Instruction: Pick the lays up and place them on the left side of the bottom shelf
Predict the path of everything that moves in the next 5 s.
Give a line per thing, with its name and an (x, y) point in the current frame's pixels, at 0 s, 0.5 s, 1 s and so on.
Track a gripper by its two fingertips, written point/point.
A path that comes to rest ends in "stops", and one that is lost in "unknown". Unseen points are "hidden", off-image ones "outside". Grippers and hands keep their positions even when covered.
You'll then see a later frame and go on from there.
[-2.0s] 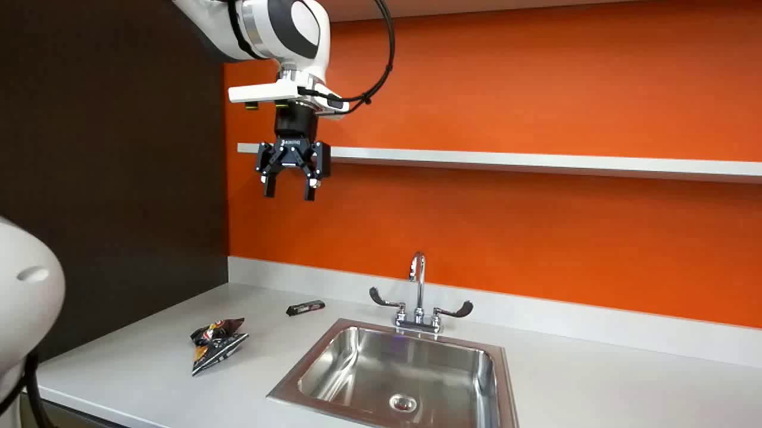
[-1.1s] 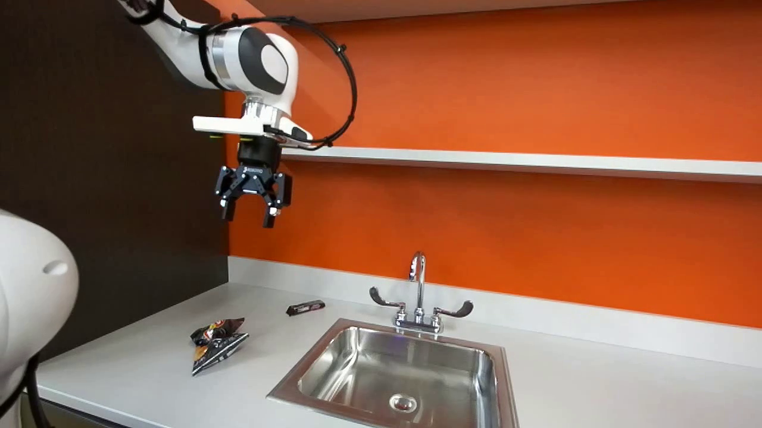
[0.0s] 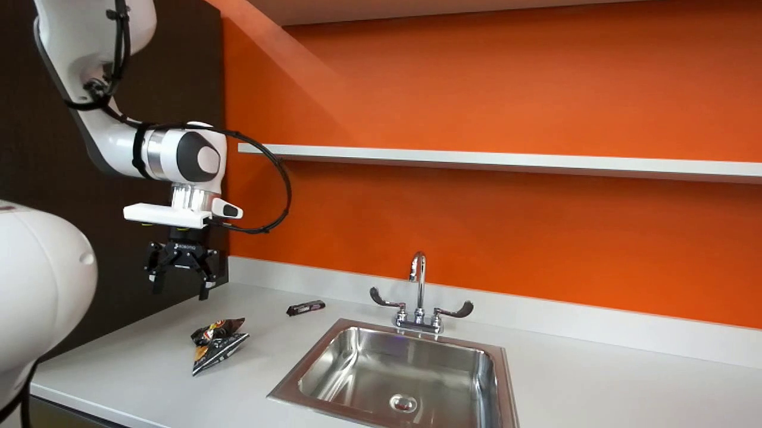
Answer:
gripper: (204, 298)/(160, 294) (211, 317)/(169, 312) (216, 320)/(176, 315) (222, 321)/(182, 317) (229, 326)/(189, 323) (231, 330)/(191, 327) (231, 334)/(191, 332) (231, 338)/(190, 336) (223, 342)/(201, 342) (215, 342)/(215, 342) (225, 340)/(224, 340)

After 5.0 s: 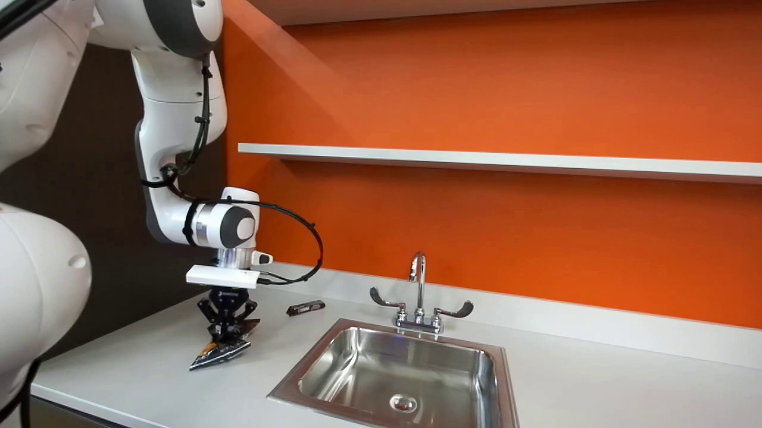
black Lays chip bag: (225, 344) (240, 324) (244, 297) (240, 256) (241, 216) (245, 174) (252, 142) (268, 133) (288, 131) (306, 130) (313, 134)
gripper: (225, 340)/(224, 340) (239, 319)/(238, 319) (242, 292)/(241, 292) (235, 253)/(235, 253) (234, 211)/(234, 211) (240, 168)/(240, 168) (243, 133)/(242, 133) (262, 124)/(262, 123) (278, 117)/(277, 117) (301, 128)/(301, 128) (318, 134)/(310, 132)

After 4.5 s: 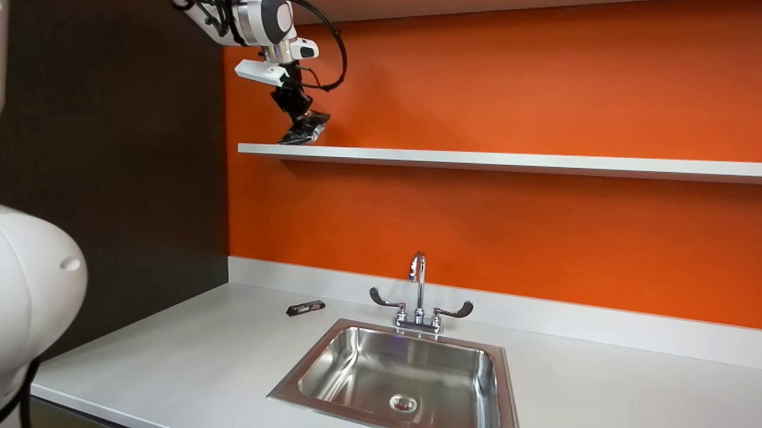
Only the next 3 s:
black Lays chip bag: (306, 130) (312, 134) (319, 138) stops
gripper: (300, 127)/(299, 127) (317, 134)/(311, 133) (323, 123)/(304, 118) (321, 113)/(297, 110) (301, 116)/(275, 118) (280, 151)/(248, 148) (269, 193)/(230, 185)

